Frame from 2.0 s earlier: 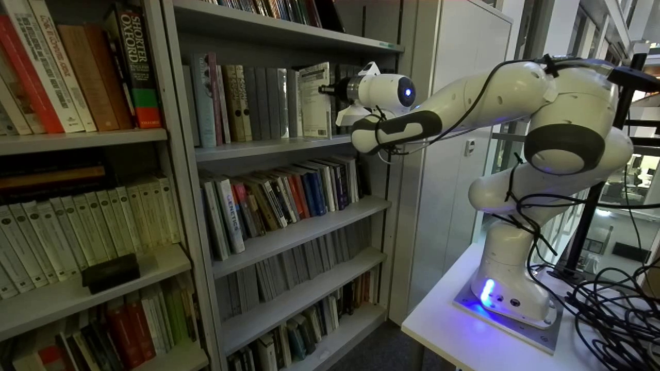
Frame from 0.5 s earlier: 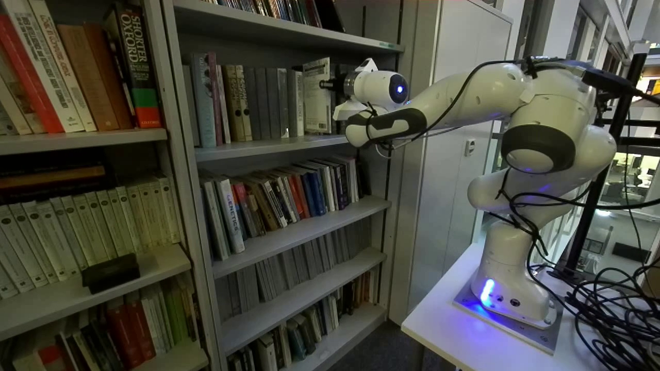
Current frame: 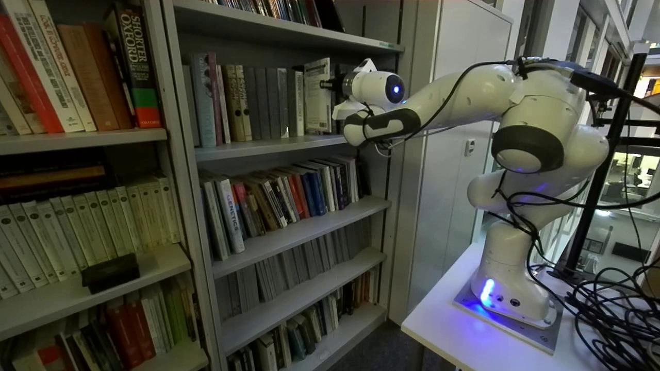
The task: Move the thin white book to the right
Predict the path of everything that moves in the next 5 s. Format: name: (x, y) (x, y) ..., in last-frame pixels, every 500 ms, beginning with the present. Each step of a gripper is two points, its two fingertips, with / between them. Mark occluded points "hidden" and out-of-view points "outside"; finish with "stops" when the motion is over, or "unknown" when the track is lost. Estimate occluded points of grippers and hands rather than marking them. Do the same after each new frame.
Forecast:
thin white book: (318, 96) (318, 96) (317, 95) (316, 95) (316, 96) (314, 97) (312, 97) (309, 98) stops
gripper: (322, 83)/(321, 82) (323, 81)/(321, 81) (321, 79)/(320, 79) (322, 79)/(320, 79) (323, 80)/(321, 80) (320, 79)/(318, 79) (317, 81)/(316, 81) (314, 83)/(313, 83) (310, 82)/(309, 82) stops

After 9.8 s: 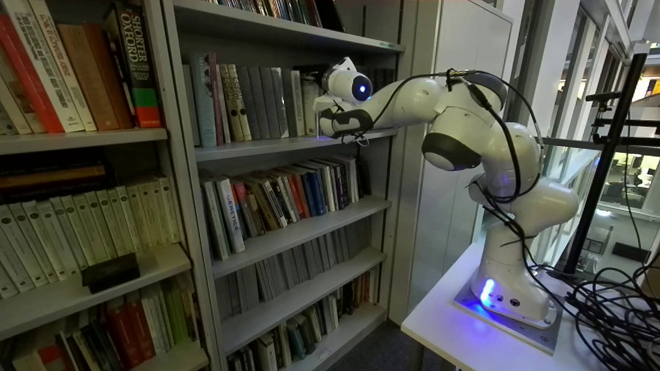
gripper: (311, 75)/(309, 75) (310, 74)/(308, 74) (318, 77)/(305, 76) (325, 85)/(305, 84) (328, 96)/(309, 95) (331, 99)/(311, 99) (332, 99)/(312, 99) (325, 98)/(315, 98) stops

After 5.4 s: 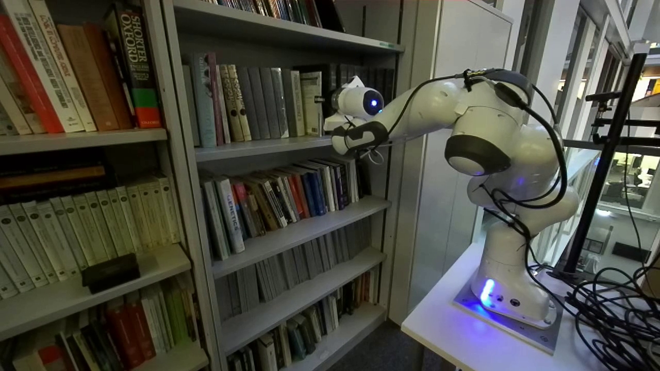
gripper: (320, 98)/(318, 98) (317, 97)/(316, 97) (314, 97)/(313, 97) (313, 98)/(311, 98) (312, 98)/(310, 98) (311, 98)/(309, 98) (311, 98)/(309, 98) (314, 97)/(307, 97) (320, 97)/(302, 97) (328, 95)/(308, 94) (336, 97)/(316, 95)

